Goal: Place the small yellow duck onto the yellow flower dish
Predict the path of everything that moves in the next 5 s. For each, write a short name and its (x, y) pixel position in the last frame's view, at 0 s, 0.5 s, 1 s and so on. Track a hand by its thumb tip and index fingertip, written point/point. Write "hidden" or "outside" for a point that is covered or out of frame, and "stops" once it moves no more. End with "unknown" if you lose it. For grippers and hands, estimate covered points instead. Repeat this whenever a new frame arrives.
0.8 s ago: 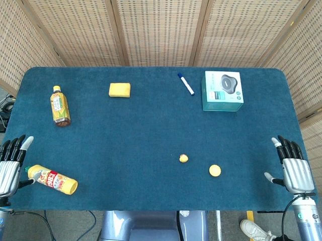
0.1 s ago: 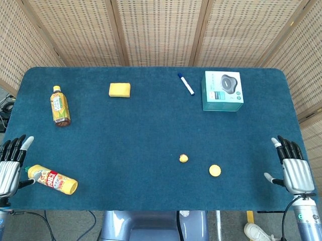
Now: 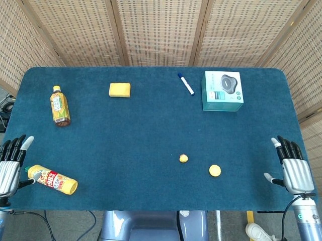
small yellow duck: (184, 159) (184, 159) (184, 159) (184, 159) (184, 159) (184, 159) (184, 159) (183, 163) (191, 159) (201, 157) (208, 168)
right robot hand: (265, 173)/(272, 139) (259, 173)/(264, 143) (236, 166)/(236, 141) (203, 164)/(200, 144) (187, 166)/(185, 150) (184, 166)/(182, 153) (186, 166)/(184, 154) (184, 167)/(183, 158) (191, 163)/(191, 155) (202, 162)/(202, 153) (209, 173)/(209, 164)

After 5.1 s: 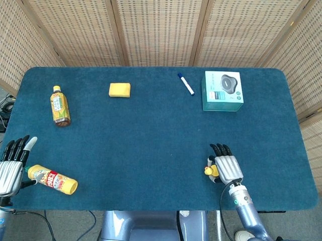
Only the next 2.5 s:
small yellow duck: (208, 171) (209, 170) (212, 170) (215, 170) stops
left robot hand: (35, 178)/(36, 138) (35, 178)/(37, 138) (40, 175)/(36, 138) (41, 174)/(36, 138) (39, 172)/(31, 136) (36, 172)/(27, 136)
right robot hand: (210, 175)/(209, 166) (210, 175)/(210, 165) (213, 175)/(212, 165) (214, 176)/(214, 162) (227, 170)/(226, 142) (254, 174)/(258, 141)

